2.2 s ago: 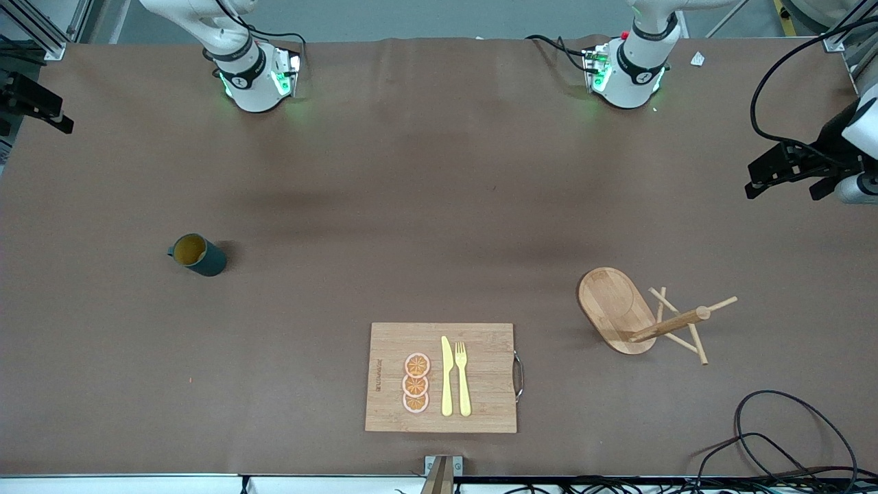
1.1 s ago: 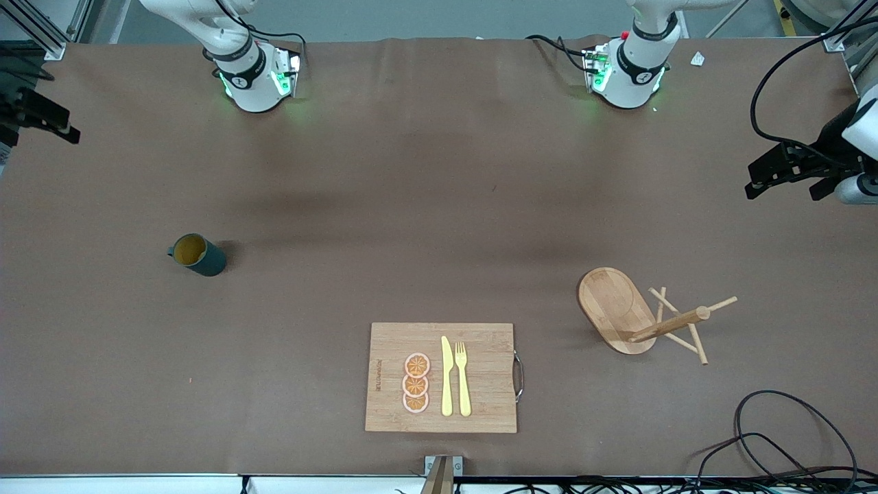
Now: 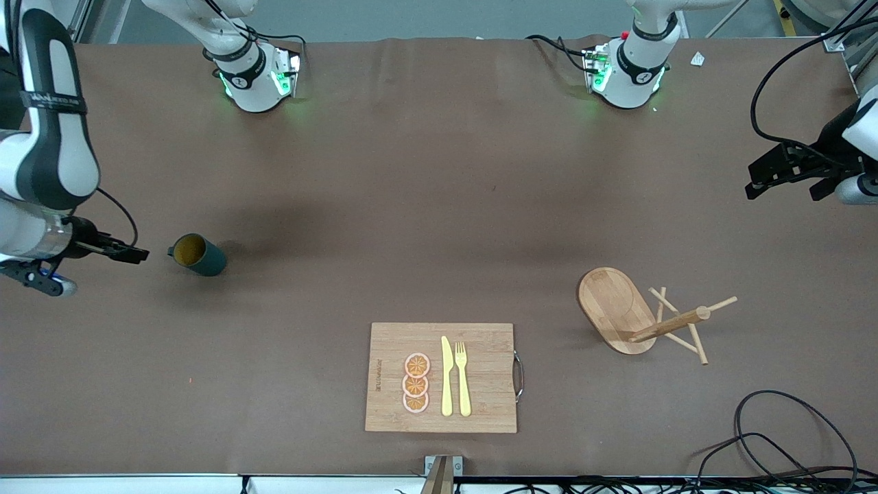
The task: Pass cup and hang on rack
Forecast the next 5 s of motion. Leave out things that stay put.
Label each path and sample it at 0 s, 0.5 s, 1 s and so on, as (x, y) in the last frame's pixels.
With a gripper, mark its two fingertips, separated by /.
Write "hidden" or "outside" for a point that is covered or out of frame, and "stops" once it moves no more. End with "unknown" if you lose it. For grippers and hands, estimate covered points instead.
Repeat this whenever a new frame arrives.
dark teal cup: (199, 255) (199, 255) (199, 255) (199, 255) (225, 252) (295, 248) (360, 244) (422, 240) (448, 235) stops
robot's right gripper: (107, 239)/(143, 255) (134, 240)/(165, 257) (155, 236)/(185, 252) (177, 238)/(187, 244) (200, 239)/(201, 240) (284, 231)/(285, 233) (376, 218)/(377, 219) (426, 219)/(427, 221) (450, 215)/(450, 217) stops

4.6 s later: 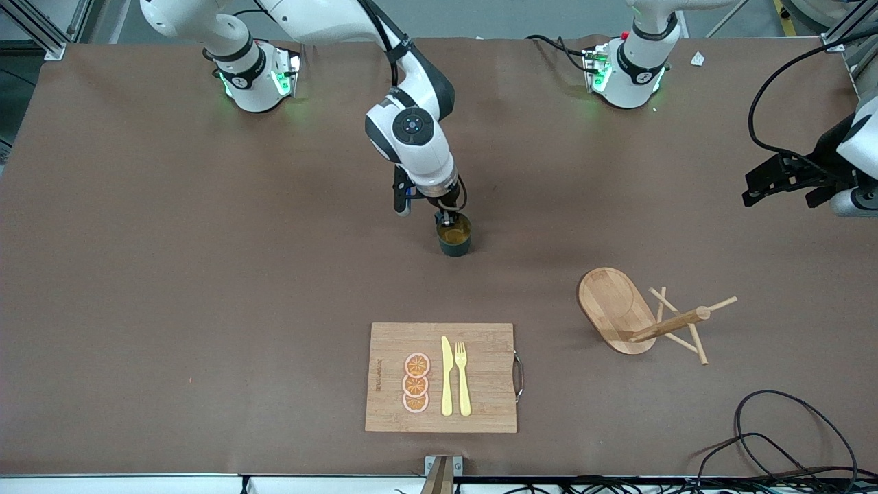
robot's left gripper: (748, 202)/(806, 202) (740, 205)/(796, 202) (704, 206)/(756, 195) (662, 203)/(708, 182) (535, 194)/(577, 165) (462, 200)/(494, 171) (431, 214)/(459, 189) (431, 227)/(457, 204) (434, 232)/(458, 210) (444, 228)/(452, 221) (440, 228)/(446, 223)
robot's right gripper: (454, 216)/(454, 218) (456, 211)/(457, 217) (452, 196)/(460, 225) (361, 204)/(386, 235) (217, 222)/(257, 238) (112, 230)/(159, 233) (43, 220)/(98, 220) (30, 219)/(87, 220) (29, 207)/(84, 209) (24, 183)/(80, 188) (11, 148)/(69, 152)

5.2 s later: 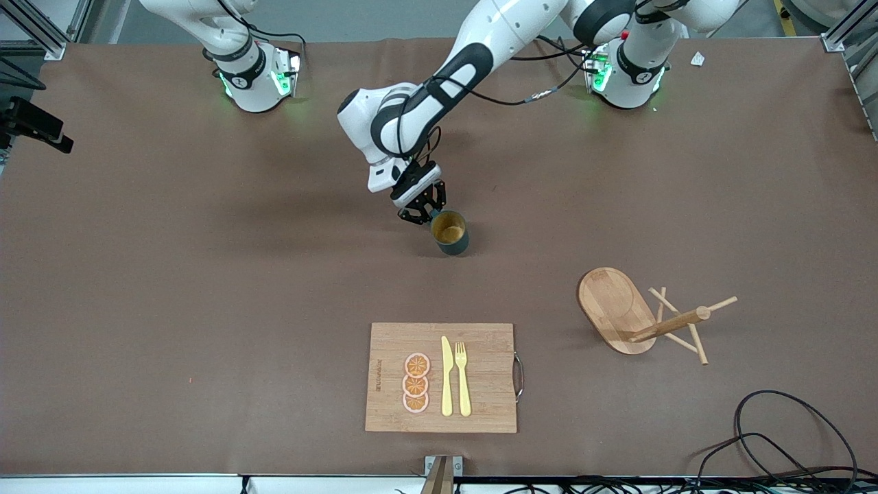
dark teal cup: (449, 232) (454, 233) (466, 238) (506, 245) (570, 254) (595, 261) (621, 268) (644, 274) (654, 280) (660, 284) (654, 292)
robot's left gripper: (438, 227)/(444, 222) (428, 219)/(434, 212) (433, 216)/(439, 208) (484, 226)/(489, 217) (569, 233)/(572, 225) (607, 237)/(609, 229) (630, 245)/(631, 238) (648, 251)/(647, 245) (659, 256)/(659, 250) (664, 261)/(664, 255) (670, 266)/(668, 253)

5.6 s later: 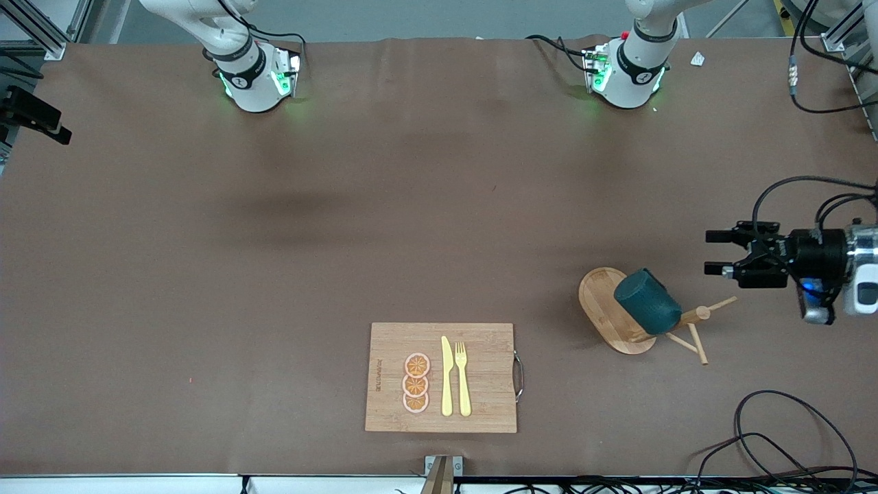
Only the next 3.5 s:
robot's left gripper: (706, 266)/(706, 237) (715, 229)/(749, 215) (743, 221)/(793, 218) (743, 221)/(795, 219) (751, 209)/(810, 206) (759, 198)/(819, 193) stops

